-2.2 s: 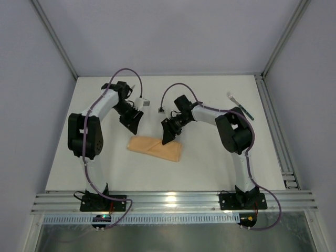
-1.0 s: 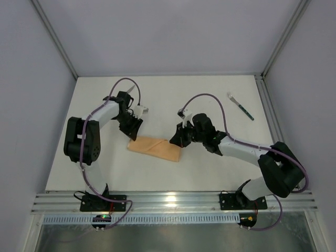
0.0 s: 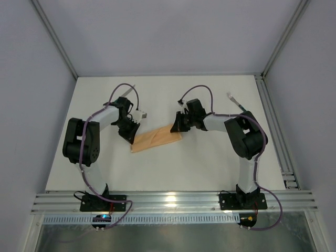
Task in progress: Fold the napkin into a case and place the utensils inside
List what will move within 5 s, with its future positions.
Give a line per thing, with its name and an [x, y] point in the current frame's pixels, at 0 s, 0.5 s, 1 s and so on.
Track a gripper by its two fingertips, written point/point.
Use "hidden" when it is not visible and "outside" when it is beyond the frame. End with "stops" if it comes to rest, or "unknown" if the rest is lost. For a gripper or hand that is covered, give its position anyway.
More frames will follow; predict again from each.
green-handled knife: [120, 98] [120, 98] [120, 98] [122, 99] [132, 104] [142, 109] [155, 116] [172, 124] [177, 129] [175, 131] [173, 133]
robot's left gripper: [132, 143]/[133, 143] [131, 135]/[134, 138] [114, 98]/[122, 101] [109, 102]/[117, 104] [116, 106]/[116, 106] [125, 117]/[125, 117] [146, 122]/[146, 122] [173, 133]/[173, 133] [169, 135]/[169, 135] [162, 137]/[162, 137] [159, 137]/[160, 140]
robot's right gripper: [171, 132]/[171, 132] [171, 127]/[172, 127] [170, 110]/[173, 110] [174, 115]/[177, 114] [174, 113]/[178, 113] [174, 112]/[178, 112] [170, 110]/[174, 105] [184, 114]/[189, 109] [186, 117]/[191, 111] [186, 121]/[192, 117] [202, 120]/[205, 120]

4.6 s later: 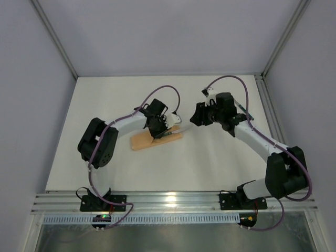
folded orange napkin: [156, 137] [156, 137] [156, 137] [156, 137] [156, 137] [156, 137] [156, 138] [154, 139] [152, 140] stops
green-handled knife: [174, 132] [173, 133] [172, 133] [172, 133] [171, 134] [168, 135] [159, 139] [156, 141] stops
robot's left gripper: [160, 137]/[160, 137] [160, 136]/[161, 139] [141, 127]/[143, 129] [127, 143]/[129, 144] [127, 145]/[129, 146] [127, 145]/[129, 146] [127, 145]/[129, 146] [124, 145]/[126, 145] [124, 145]/[125, 145] [125, 147]/[126, 147] [116, 146]/[118, 147]
robot's right gripper: [191, 120]/[197, 118] [203, 123]/[205, 123] [195, 127]/[196, 127] [194, 126]/[195, 125] [191, 126]/[192, 125] [188, 127]/[188, 127] [180, 132]/[181, 131] [179, 133]/[179, 133] [178, 135]/[179, 135] [176, 137]/[177, 137] [208, 109]/[216, 107]

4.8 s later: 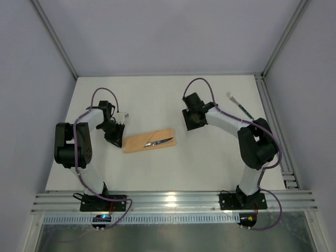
green-handled fork: [240, 106] [240, 106] [240, 106] [236, 107] [179, 98] [161, 100] [159, 101] [159, 105] [161, 117] [163, 127] [166, 132]
robot's left gripper: [119, 146]/[121, 147] [114, 147]/[116, 148] [113, 146]/[116, 147] [114, 144]/[116, 145] [138, 125]/[142, 128] [148, 122]/[152, 125] [150, 121]/[150, 121] [150, 124]/[151, 124] [148, 139]/[148, 139] [147, 145]/[147, 145] [146, 145]/[147, 147]
robot's right gripper: [189, 129]/[194, 127] [231, 103]/[240, 102] [237, 111]/[247, 111] [236, 112]/[236, 112] [172, 101]/[173, 101] [156, 107]/[156, 107] [153, 107]/[154, 107] [157, 117]/[162, 116] [170, 127]/[170, 116] [164, 131]/[161, 122] [165, 131]/[165, 131]

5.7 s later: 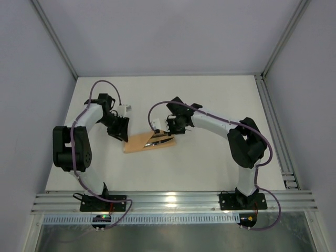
green-handled fork: [171, 133] [175, 130] [179, 134] [181, 135] [180, 133] [181, 131] [181, 131] [181, 131] [182, 130] [185, 126] [182, 126]
robot's left gripper: [123, 140]/[128, 141] [125, 137]/[130, 139] [152, 125]/[156, 130] [161, 127]/[164, 133] [158, 128]/[161, 133] [153, 126]/[157, 131] [139, 123]/[144, 127] [124, 128]/[131, 131] [121, 130]/[127, 132] [121, 137]/[126, 139] [122, 140]/[126, 141]
robot's right gripper: [174, 133]/[174, 133] [176, 131]/[176, 131] [181, 133]/[181, 133] [184, 134]/[184, 134] [182, 133]/[182, 133] [184, 131]/[185, 130] [182, 137]/[185, 131] [184, 136]/[187, 129] [188, 133]/[188, 132] [193, 130]/[193, 130] [185, 131]/[185, 131]

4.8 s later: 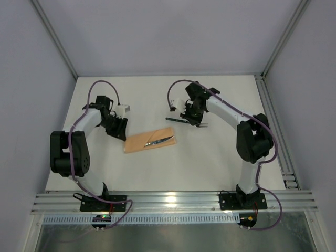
green-handled fork: [187, 122] [177, 130] [166, 135] [156, 137] [150, 137] stops
robot's right gripper: [192, 124]/[192, 124] [182, 134]/[182, 133] [171, 136]/[171, 135] [158, 136]/[158, 136] [156, 137]/[155, 135] [155, 138]/[153, 131] [169, 134]/[170, 129] [167, 134]/[169, 130] [168, 136]/[169, 136] stops

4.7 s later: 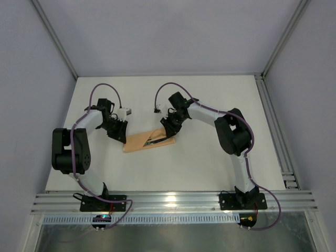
robot's left gripper: [124, 141]/[126, 142] [124, 142]/[126, 142] [123, 138]/[127, 140] [123, 139]/[127, 140] [151, 124]/[155, 128] [164, 130]/[166, 135] [164, 131]/[165, 133] [166, 132]/[166, 132] [166, 127]/[166, 127] [162, 133]/[162, 133] [161, 132]/[161, 132]
robot's right gripper: [168, 137]/[168, 136] [167, 136]/[168, 135] [168, 133]/[169, 133] [168, 131]/[169, 130] [174, 129]/[177, 127] [175, 136]/[178, 135] [177, 138]/[180, 138] [177, 137]/[180, 136] [173, 128]/[175, 128] [170, 127]/[172, 125] [169, 129]/[171, 127]

